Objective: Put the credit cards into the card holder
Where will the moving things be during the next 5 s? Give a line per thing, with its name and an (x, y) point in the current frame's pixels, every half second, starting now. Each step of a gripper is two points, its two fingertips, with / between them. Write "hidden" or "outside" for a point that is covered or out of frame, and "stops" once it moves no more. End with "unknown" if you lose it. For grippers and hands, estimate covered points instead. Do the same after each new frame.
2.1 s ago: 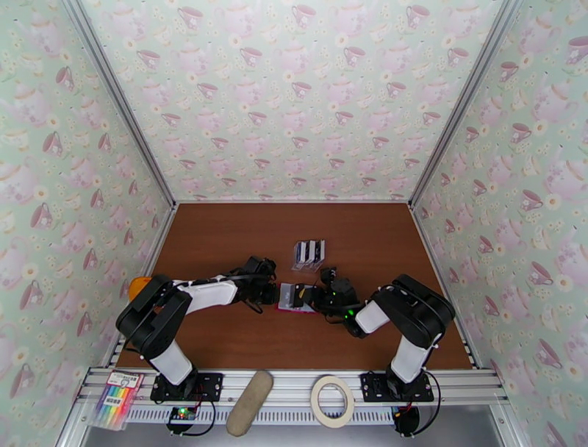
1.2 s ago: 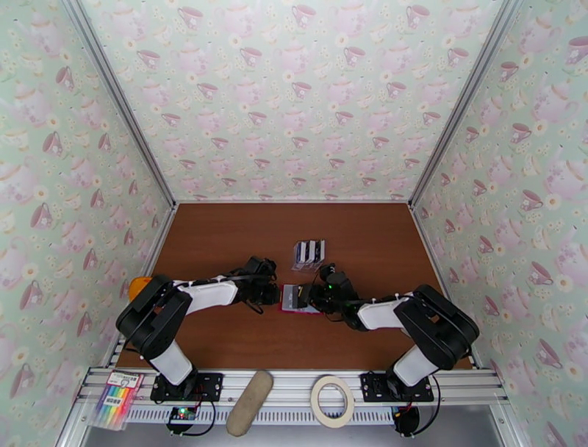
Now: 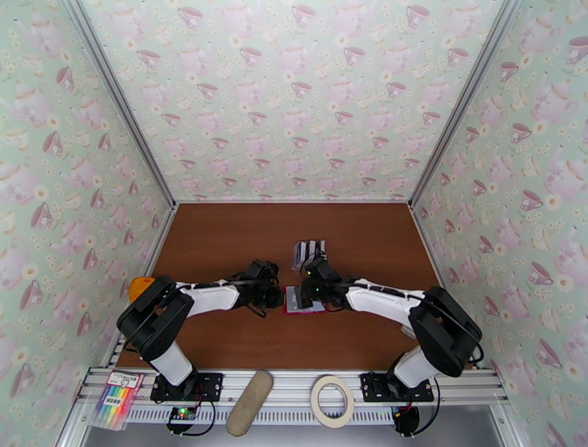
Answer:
right gripper: (305, 301)/(307, 303) (305, 302)/(307, 304) (303, 303)/(305, 304) (303, 303)/(305, 304) (299, 303)/(300, 304) (296, 303)/(298, 304) (295, 303)/(297, 304) (294, 302)/(296, 304) (294, 301)/(296, 303) (293, 300)/(295, 302) (292, 294)/(295, 297)

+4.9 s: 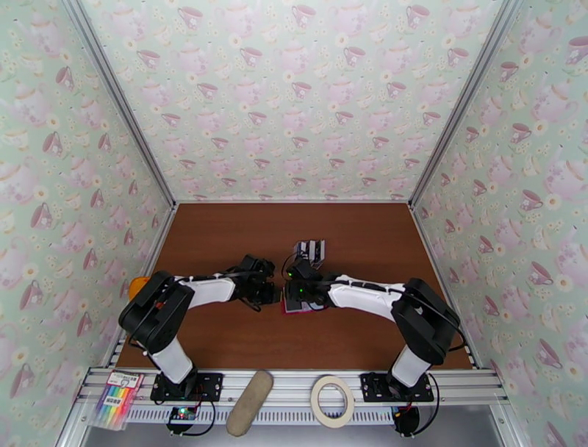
right gripper: (290, 295)/(293, 298) (300, 288)/(302, 292) (320, 289)/(322, 293) stops

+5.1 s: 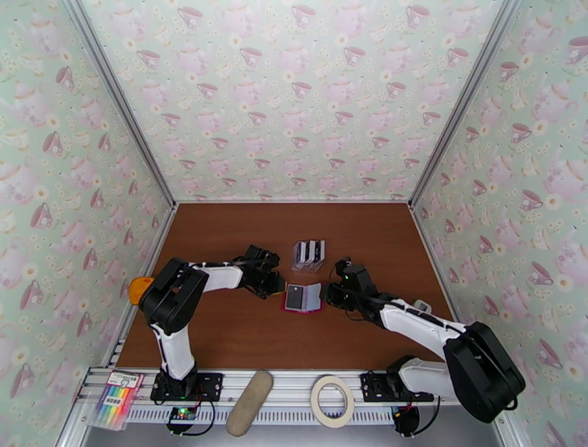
red card holder: (302, 297) (300, 296) (297, 295) (297, 296) (296, 297) (289, 293) (283, 289) (286, 290) (295, 295) stops
left gripper: (287, 286)/(281, 293) (287, 286)/(282, 293) (288, 286)/(282, 293) (288, 285)/(285, 292) (287, 284)/(285, 292) (280, 282)/(278, 289) (273, 281)/(271, 286) (276, 281)/(274, 285) (279, 279)/(280, 286) stops
right gripper: (320, 292)/(322, 296) (316, 286)/(319, 290) (304, 281)/(308, 285) (292, 281)/(297, 286) (287, 283)/(291, 288) (282, 283)/(287, 287) (278, 282)/(283, 286) (276, 281)/(280, 286) (279, 281)/(285, 286) (282, 281)/(287, 287) (285, 283)/(290, 289)

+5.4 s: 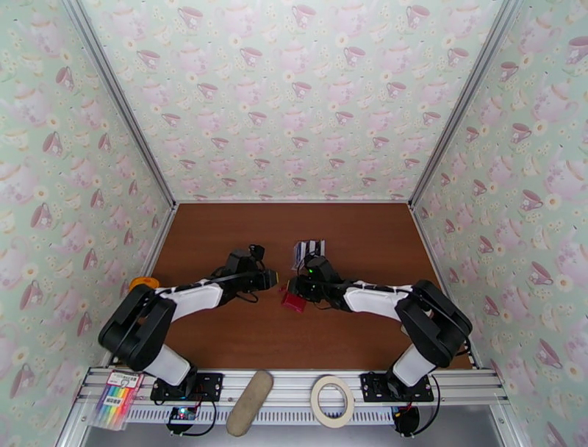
red card holder: (297, 297) (297, 297) (296, 297) (295, 295) (293, 293) (292, 292) (294, 291) (298, 288) (309, 285) (323, 286) hidden
left gripper: (277, 277)/(276, 281) (288, 281)/(285, 285) (294, 285)/(291, 288) (291, 286)/(289, 288) (290, 285)/(288, 288) (289, 283)/(287, 286) (289, 281)/(287, 285) (284, 281)/(282, 285) (279, 277)/(277, 280) stops
right gripper: (288, 285)/(293, 290) (296, 288)/(299, 292) (300, 289)/(303, 293) (298, 288)/(302, 293) (297, 287)/(300, 292) (296, 286)/(300, 291) (298, 287)/(300, 291) (299, 285)/(302, 288) (307, 285)/(310, 288) (319, 293)/(322, 296) (311, 301)/(314, 304)

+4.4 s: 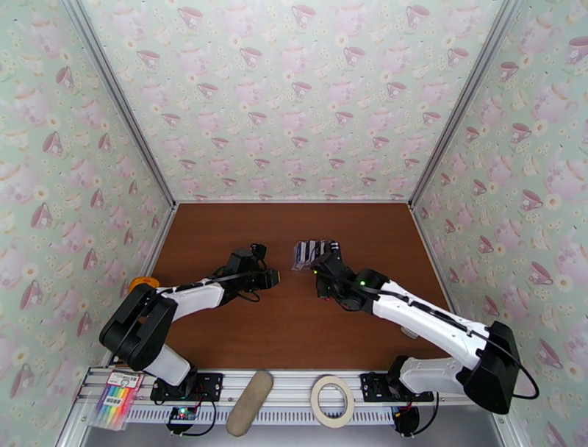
red card holder: (323, 286) hidden hidden hidden hidden hidden hidden (303, 302) stops
left gripper: (279, 276)/(277, 280) (278, 277)/(276, 281) (274, 278)/(272, 281) (267, 274)/(265, 278) (267, 274)/(266, 278) (272, 276)/(270, 280) (277, 278)/(275, 282) (284, 283)/(282, 287) (293, 292)/(290, 295) (300, 289)/(294, 295) (299, 290)/(294, 296)
right gripper: (321, 292)/(323, 294) (312, 300)/(315, 302) (303, 307)/(306, 309) (293, 312)/(296, 313) (291, 314)/(294, 315) (295, 310)/(300, 312) (300, 306)/(305, 308) (306, 302)/(312, 305) (317, 297)/(322, 301) (320, 295)/(324, 301) (323, 294)/(326, 301)

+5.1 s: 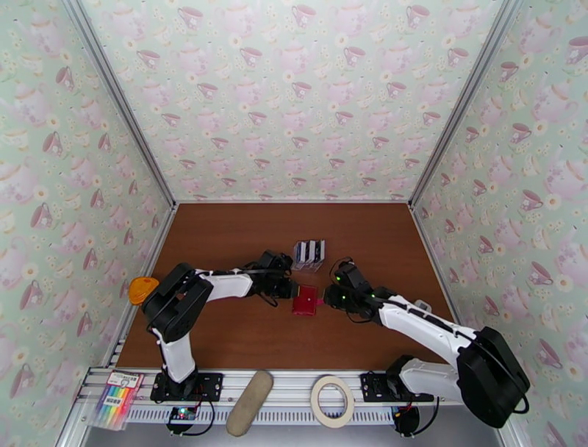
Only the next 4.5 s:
right gripper: (323, 294)/(326, 301) (323, 293)/(326, 301) (322, 294)/(325, 301) (323, 295)/(324, 301) (323, 296)/(324, 301) (323, 297)/(324, 301) (322, 296)/(323, 300) (314, 292)/(316, 296) (310, 293)/(312, 297) (310, 294)/(312, 298)

